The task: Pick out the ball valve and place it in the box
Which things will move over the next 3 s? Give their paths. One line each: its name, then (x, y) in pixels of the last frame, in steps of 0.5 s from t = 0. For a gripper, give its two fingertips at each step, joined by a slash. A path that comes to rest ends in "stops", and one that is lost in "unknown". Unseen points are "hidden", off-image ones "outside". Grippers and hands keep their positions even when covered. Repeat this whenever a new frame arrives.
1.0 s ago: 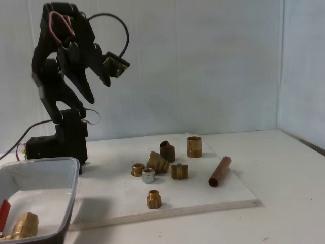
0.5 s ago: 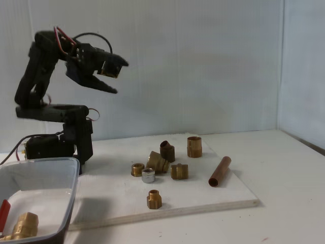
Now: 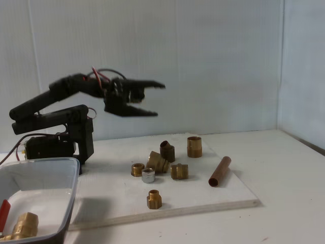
gripper: (159, 114)/(164, 97) (159, 137)/(167, 122) (156, 143)/(163, 131) (150, 148)/(151, 146) (140, 156)/(141, 155) (135, 160)/(136, 159) (135, 160)/(136, 159)

